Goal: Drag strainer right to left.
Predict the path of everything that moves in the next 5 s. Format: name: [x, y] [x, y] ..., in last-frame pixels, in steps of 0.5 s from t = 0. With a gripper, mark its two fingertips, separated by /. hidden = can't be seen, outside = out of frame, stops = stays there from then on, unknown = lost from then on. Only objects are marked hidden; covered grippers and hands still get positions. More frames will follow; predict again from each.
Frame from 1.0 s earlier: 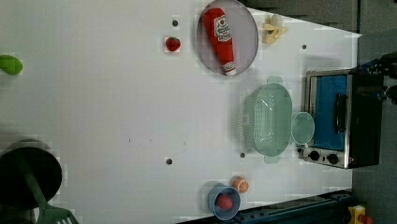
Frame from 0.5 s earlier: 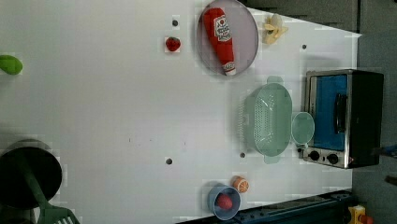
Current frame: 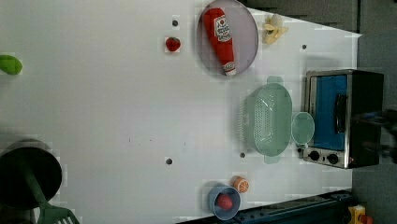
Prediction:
green oval strainer: [269, 119] [268, 119] [266, 118] [263, 117] [258, 116] [245, 116] [231, 116] [218, 119] [207, 115] [187, 114] [174, 117]
black robot gripper: [352, 118]/[361, 145] [273, 122]/[283, 147] [265, 116]/[271, 141] [256, 110]/[259, 136] [246, 105]/[247, 131] [231, 105]/[233, 133] [215, 106]/[219, 135] [199, 107]/[203, 136] [185, 101]/[188, 131] [161, 99]/[165, 130] [148, 104]/[153, 134]

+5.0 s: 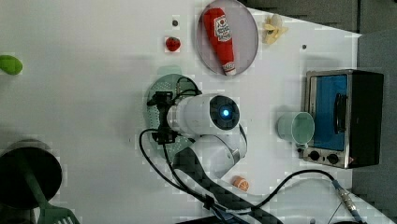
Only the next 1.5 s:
green oval strainer: [173, 117] [164, 119] [159, 119] [158, 119]
black robot gripper: [147, 104]/[152, 134] [136, 103]/[140, 134] [131, 105]/[134, 137] [158, 110]/[168, 141]

